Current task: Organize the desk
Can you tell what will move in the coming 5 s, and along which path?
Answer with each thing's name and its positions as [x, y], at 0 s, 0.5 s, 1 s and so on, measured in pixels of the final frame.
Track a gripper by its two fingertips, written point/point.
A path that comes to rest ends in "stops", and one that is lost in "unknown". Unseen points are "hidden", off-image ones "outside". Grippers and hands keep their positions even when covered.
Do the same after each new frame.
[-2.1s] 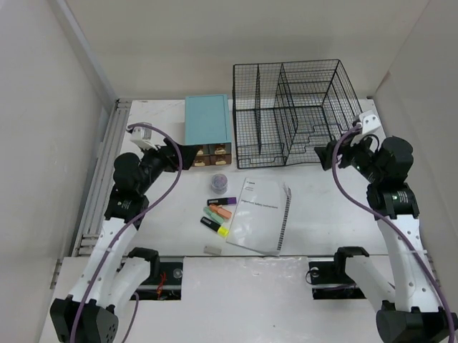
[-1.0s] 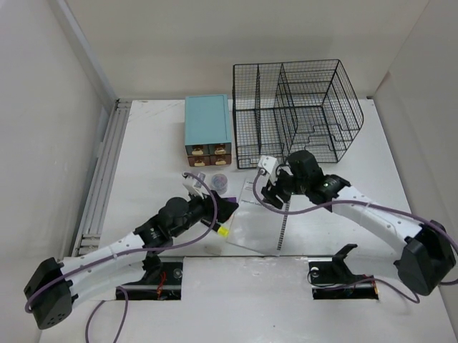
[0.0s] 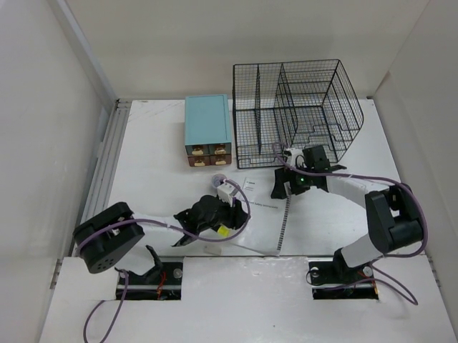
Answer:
white spiral-bound manual: [258, 216] [259, 216] [262, 210] [264, 176] [264, 121] [279, 90] [286, 78] [280, 83] [274, 97] [273, 103] [274, 105]
robot's left gripper: [243, 210]/[250, 215] [254, 211]/[257, 213] [256, 205]/[269, 213] [239, 177]/[254, 190] [226, 180]/[243, 191] [225, 180]/[242, 191] [224, 180]/[242, 191] [221, 179]/[238, 190] [220, 182]/[238, 192] [219, 182]/[237, 192] [215, 182]/[233, 190]
robot's right gripper: [271, 196]/[287, 191] [276, 194]/[277, 193] [277, 189]/[277, 189] [269, 165]/[269, 165] [285, 94]/[286, 94] [296, 78]/[297, 78] [299, 67]/[299, 67] [271, 80]/[272, 80] [267, 96]/[267, 96] [265, 97]/[265, 97] [267, 94]/[274, 94]

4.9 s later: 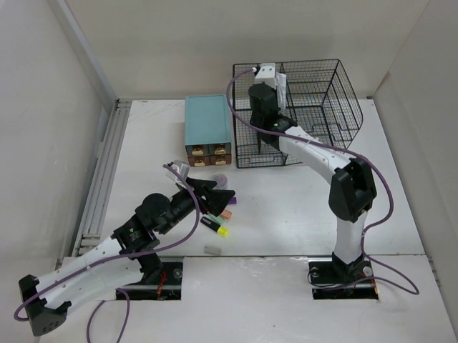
robot's left gripper: [215, 182]/[233, 190] [216, 182]/[234, 190] [216, 182]/[234, 191] [216, 182]/[233, 190] [215, 182]/[233, 190] [215, 182]/[232, 191] [215, 183]/[232, 191] [209, 175]/[211, 175] [183, 168]/[200, 157] [189, 158]/[200, 148] [197, 153]/[203, 149]
robot's right gripper: [270, 92]/[273, 92] [277, 73]/[298, 73] [272, 83]/[289, 81] [282, 79]/[282, 79] [282, 85]/[282, 85] [280, 90]/[280, 90] [263, 95]/[283, 92] [262, 99]/[285, 83] [266, 128]/[274, 118] [264, 135]/[271, 126] [263, 137]/[269, 129]

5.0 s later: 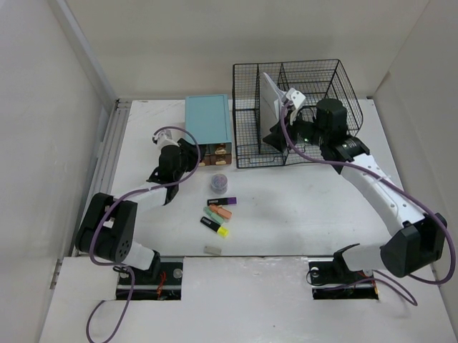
clear jar of paper clips: [219, 184] [219, 184] [219, 184] [219, 184] [219, 184] [219, 184] [219, 184] [221, 181] [218, 159] [196, 155] [196, 155]
small translucent drawer: [198, 149] [198, 159] stops
robot's left gripper: [198, 154]/[204, 149] [198, 176]/[205, 170] [190, 179]/[200, 170] [161, 173]/[170, 163] [159, 177]/[168, 168] stops
robot's right gripper: [262, 138]/[269, 130] [246, 165]/[252, 147] [228, 180]/[233, 161] [217, 186]/[222, 167] [217, 191]/[221, 172] [217, 192]/[221, 173] [217, 190]/[220, 177] [223, 192]/[226, 178] [214, 163]/[217, 147] [194, 161]/[197, 147] [194, 159]/[197, 145]

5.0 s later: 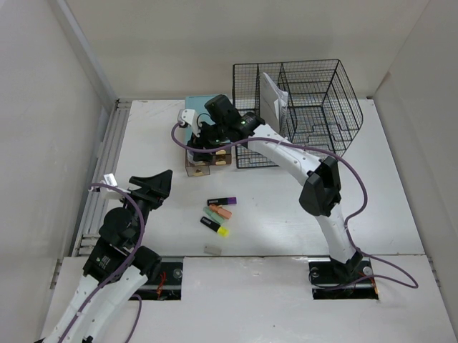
small translucent drawer: [198, 161] [197, 162] [197, 162] [197, 161] hidden [198, 149] stops
robot's left gripper: [159, 179]/[169, 170] [159, 179]/[169, 170] [159, 179]/[169, 171] [158, 180]/[168, 171] [160, 183]/[169, 175] [186, 189]/[190, 186] [210, 176]/[220, 167] [222, 155]/[227, 151] [218, 159]/[224, 155] [214, 153]/[223, 146] [216, 154]/[222, 150]
robot's right gripper: [194, 159]/[197, 145] [194, 160]/[198, 146] [197, 169]/[197, 169] [198, 172]/[198, 172] [198, 159]/[198, 159] [225, 131]/[225, 131] [245, 130]/[250, 122] [250, 126]/[256, 118] stops

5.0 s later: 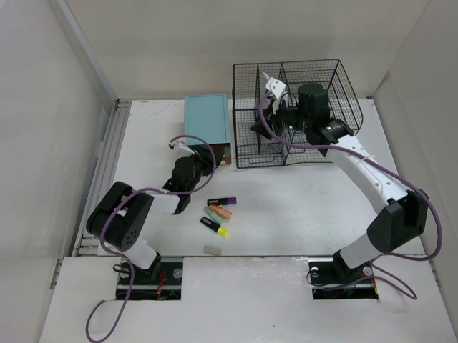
robot's left gripper: [217, 156]/[222, 152] [214, 171]/[222, 165] [211, 173]/[212, 173] [163, 179]/[173, 173] [158, 189]/[169, 181] stops
robot's right gripper: [250, 127]/[255, 120] [249, 131]/[254, 123] [247, 146]/[249, 137] [220, 212]/[217, 202] [218, 211]/[219, 202] [217, 213]/[219, 206] [217, 211]/[218, 206] [199, 171]/[201, 165] [213, 148]/[216, 142] [215, 139]/[218, 134] [213, 147]/[216, 142]

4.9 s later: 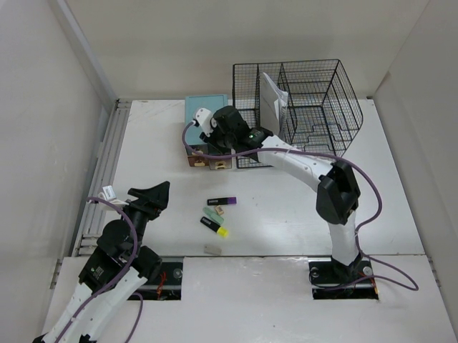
robot's left gripper: [155, 190]/[166, 182] [155, 190]/[166, 182] [154, 190]/[166, 181] [136, 189]/[146, 179] stops
robot's right gripper: [212, 144]/[215, 139] [211, 150]/[217, 141] [211, 170]/[211, 168] [218, 233]/[218, 232] [209, 222]/[209, 221] [210, 217]/[210, 215] [211, 215]/[212, 208] [211, 219]/[212, 211] [210, 214]/[210, 209] [206, 159]/[208, 154] [215, 143]/[218, 138]

